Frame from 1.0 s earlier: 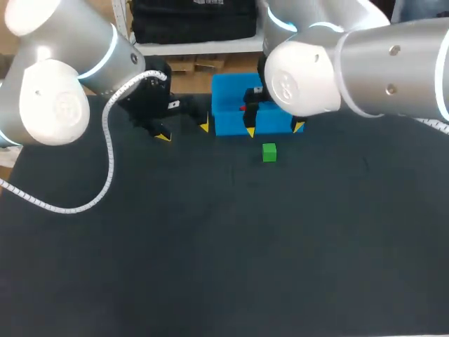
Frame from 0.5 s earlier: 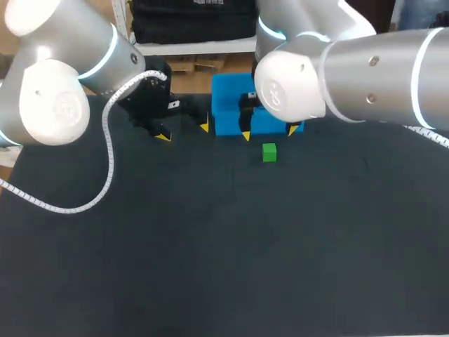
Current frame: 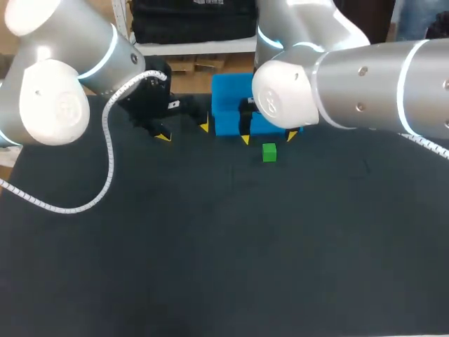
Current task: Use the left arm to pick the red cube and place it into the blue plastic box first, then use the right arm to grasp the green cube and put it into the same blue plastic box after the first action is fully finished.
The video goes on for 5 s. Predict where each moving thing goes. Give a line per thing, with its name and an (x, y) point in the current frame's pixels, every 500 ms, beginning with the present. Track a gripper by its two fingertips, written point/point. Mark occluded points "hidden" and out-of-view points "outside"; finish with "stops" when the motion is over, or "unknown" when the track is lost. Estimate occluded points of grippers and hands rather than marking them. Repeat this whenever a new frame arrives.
green cube: (269, 152) (269, 152) (269, 152) (269, 152) (269, 152) (269, 152) (269, 152) (269, 152) (271, 150) (273, 146) (275, 136)
robot's right gripper: (249, 142)/(286, 139) (249, 147)/(286, 144) (249, 151)/(285, 148) (249, 155)/(285, 153) (247, 155)/(283, 153) (247, 155)/(282, 152) (251, 156)/(286, 154) (251, 156)/(284, 153) (263, 155)/(275, 154) (266, 149)/(278, 148) (267, 139)/(280, 138)

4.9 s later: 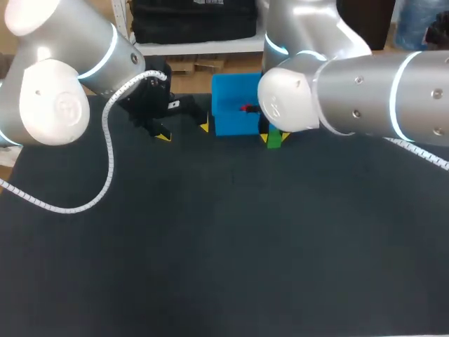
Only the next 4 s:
green cube: (274, 139) (278, 124) (280, 105) (281, 91) (281, 81) (281, 73) (280, 69) (279, 67) (278, 65)
robot's right gripper: (267, 141)/(280, 140) (271, 126)/(283, 125) (272, 108)/(285, 107) (272, 91)/(284, 90) (273, 83)/(286, 81) (273, 73)/(285, 72) (272, 69)/(285, 67) (272, 66)/(284, 64) (271, 66)/(283, 64)

